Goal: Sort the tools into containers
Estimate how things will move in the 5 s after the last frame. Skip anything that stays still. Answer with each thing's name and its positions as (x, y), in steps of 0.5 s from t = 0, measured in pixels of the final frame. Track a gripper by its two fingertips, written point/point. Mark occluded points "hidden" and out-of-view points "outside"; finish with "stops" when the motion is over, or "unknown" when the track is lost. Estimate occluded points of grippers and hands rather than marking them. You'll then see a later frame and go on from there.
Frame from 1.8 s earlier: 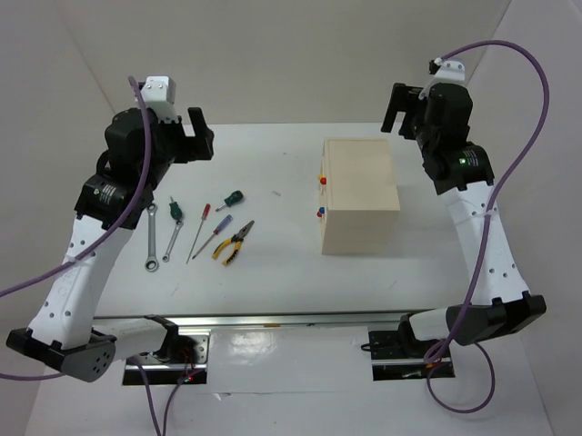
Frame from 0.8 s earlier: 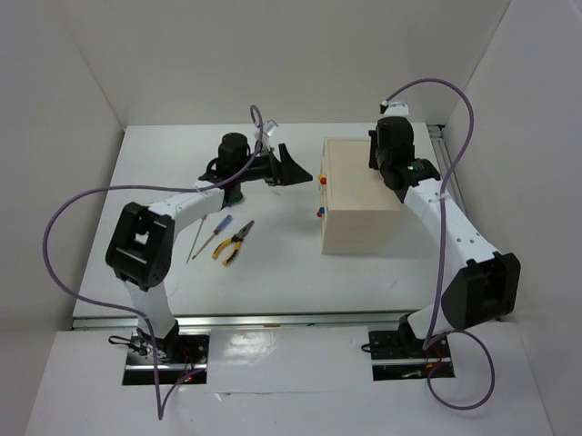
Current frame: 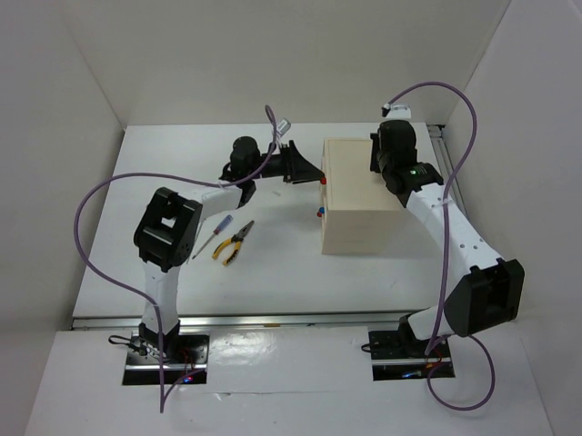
blue-handled screwdriver: (213, 236) (213, 236) (213, 236) (213, 236) (213, 236) (213, 236) (213, 236) (213, 236) (214, 236) (219, 229) (238, 182)
wide drawer with red knob: (360, 179) (361, 179) (352, 179) (331, 179) (325, 179) stops
robot's left gripper: (321, 178)/(324, 175) (325, 181)/(326, 180) (319, 180)/(319, 180) (292, 179)/(292, 179) (282, 179)/(283, 173) (223, 137)/(247, 132) (212, 197)/(240, 200) (204, 219)/(228, 223) (213, 224)/(231, 227) (222, 226)/(222, 226) (234, 145)/(234, 145)

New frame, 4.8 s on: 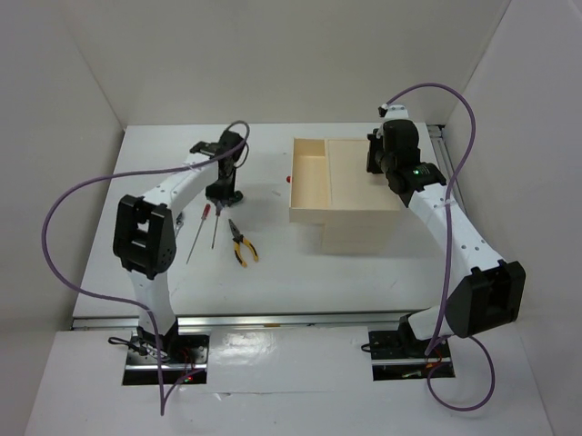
blue-handled screwdriver: (217, 218) (260, 153) (304, 159) (303, 175) stops
thin red-handled screwdriver: (198, 233) (198, 233) (198, 233) (198, 233) (198, 233) (198, 233) (199, 233) (205, 231) (218, 210) (285, 176) (314, 158)
robot's left gripper: (220, 204)/(220, 204) (260, 129)/(260, 129) (313, 142)/(313, 142) (285, 137)/(310, 134) (189, 203)/(218, 202) (189, 216)/(216, 216) (195, 210)/(219, 210) (206, 211)/(207, 211) (214, 186)/(214, 186) (301, 113)/(301, 113) (317, 134)/(317, 134)

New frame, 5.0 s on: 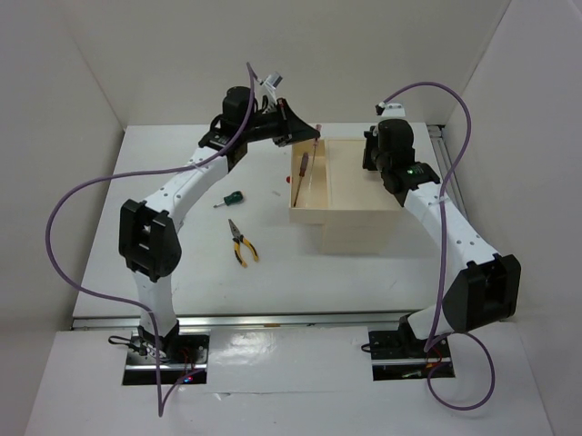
thin red-handled screwdriver: (314, 158) (307, 164) (317, 179) (319, 182) (322, 182) hidden hidden hidden hidden hidden hidden
wide drawer with red knob: (325, 179) (325, 179) (325, 179) (325, 179) (330, 179) (362, 179) stops
robot's left gripper: (317, 134)/(317, 134) (311, 134)/(311, 134) (292, 139)/(302, 136) (286, 155)/(286, 155) (296, 172)/(296, 172) (328, 176)/(328, 176) (283, 189)/(307, 183) (309, 193)/(314, 185) (317, 177)/(319, 170) (321, 179)/(322, 176) (321, 179)/(321, 177)

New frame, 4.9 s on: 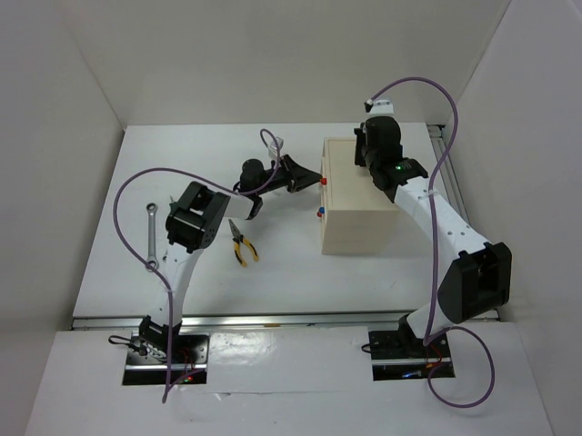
stubby green screwdriver: hidden (230, 199) (230, 199) (230, 199) (230, 199) (230, 199) (230, 199) (230, 199) (230, 199) (230, 198) (257, 166)
small drawer with yellow knob: (349, 177) (330, 177) (311, 177) stops
robot's left gripper: (321, 179)/(322, 177) (302, 177)/(302, 176) (281, 178)/(281, 177) (278, 182)/(280, 172) (240, 153)/(258, 144) (217, 190)/(242, 184) (229, 201)/(243, 177) (225, 196)/(233, 172) (223, 208)/(230, 186) (230, 207)/(231, 202) (239, 165)/(244, 159)

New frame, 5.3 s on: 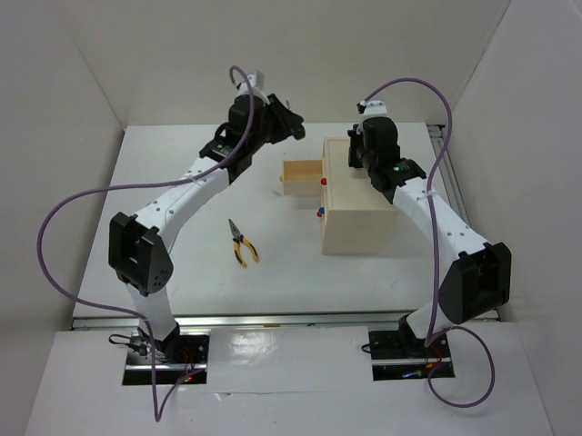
stubby green screwdriver: (295, 123) (300, 144) (299, 168) (301, 179) stops
stubby green screwdriver: hidden hidden (175, 209) (175, 209) (175, 209) (175, 208) (181, 201) (253, 140) (310, 151) (307, 167) (301, 176)
robot's left gripper: (292, 122)/(298, 119) (299, 137)/(306, 137) (293, 158)/(309, 158) (257, 141)/(286, 134) (152, 214)/(174, 197) (164, 222)/(185, 209) (171, 214)/(180, 209) (252, 144)/(262, 143) (303, 158)/(311, 161) (299, 166)/(313, 172) (260, 141)/(273, 141)

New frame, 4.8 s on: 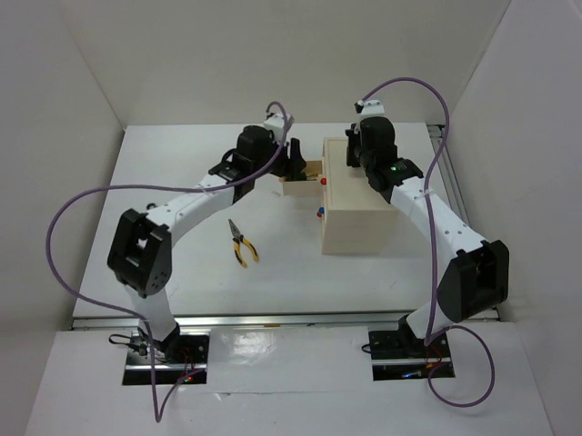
stubby green screwdriver: (305, 179) (309, 179) (322, 179) hidden hidden hidden hidden hidden hidden hidden hidden
stubby green screwdriver: (300, 176) (306, 176) (318, 176) (332, 176) hidden hidden hidden hidden hidden hidden hidden
small drawer with yellow knob: (309, 177) (315, 177) (329, 177) (346, 177) stops
drawer with blue knob: (351, 210) (351, 210) (351, 210) (351, 210) (351, 210) (351, 210) (351, 210) (351, 210) (351, 210) (351, 210) (337, 210)
robot's left gripper: (287, 157)/(305, 163) (258, 169)/(258, 169) (291, 183)/(291, 183) (322, 177)/(322, 177) (289, 198)/(308, 194) (304, 214)/(314, 208) (317, 210)/(322, 205) (321, 211)/(324, 206) (324, 210)/(325, 207) (323, 211)/(324, 208) (308, 211)/(308, 208)

